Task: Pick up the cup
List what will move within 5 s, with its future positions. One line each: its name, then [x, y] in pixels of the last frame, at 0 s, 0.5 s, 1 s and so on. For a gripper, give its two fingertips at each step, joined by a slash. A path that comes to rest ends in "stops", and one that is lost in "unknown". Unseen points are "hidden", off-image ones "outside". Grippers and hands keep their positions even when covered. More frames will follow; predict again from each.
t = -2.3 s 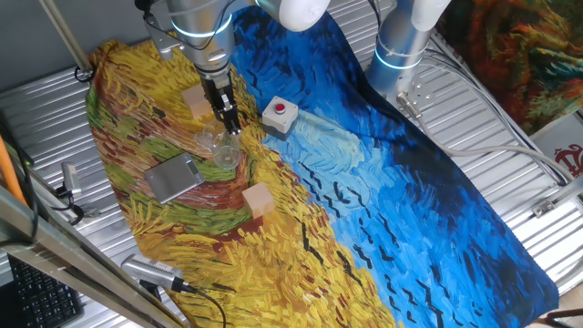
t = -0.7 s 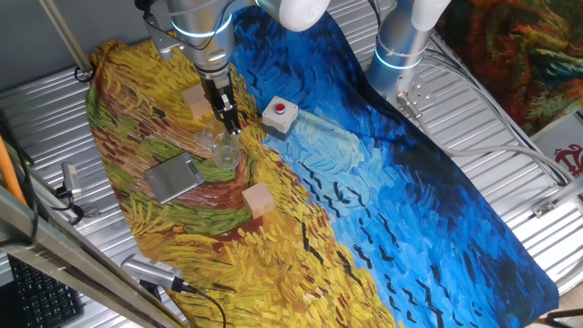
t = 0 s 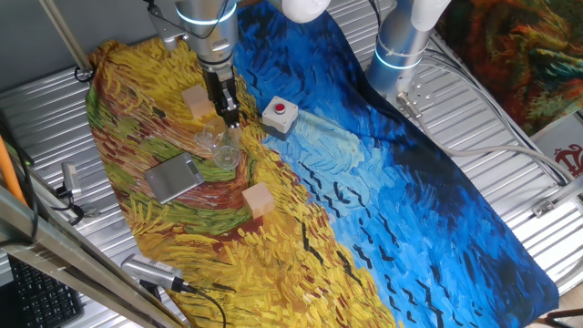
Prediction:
gripper: [232, 130]/[220, 109] [227, 126]/[223, 118] [225, 122]/[225, 122] [226, 122]/[225, 121] [228, 125]/[223, 118] [231, 129]/[220, 112] [235, 132]/[216, 104] [235, 132]/[216, 104] [234, 133]/[215, 104] [233, 137]/[215, 108] [233, 139]/[215, 110]

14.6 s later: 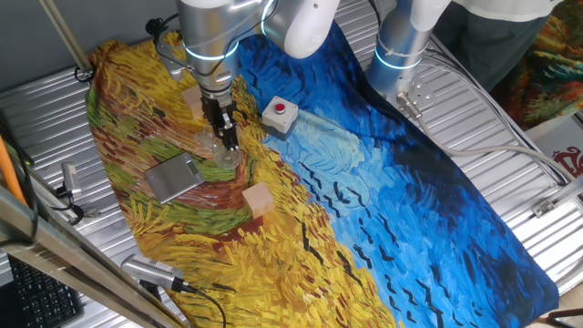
clear glass cup with handle: [223, 149] [222, 146] [222, 145] [222, 142] [223, 139] [224, 136] [225, 134] stops
gripper: [229, 151]/[213, 125] [228, 149]/[213, 122] [228, 147]/[213, 120] [228, 144]/[213, 117] [229, 141]/[214, 113] [229, 135]/[214, 108] [230, 132]/[215, 104] stops

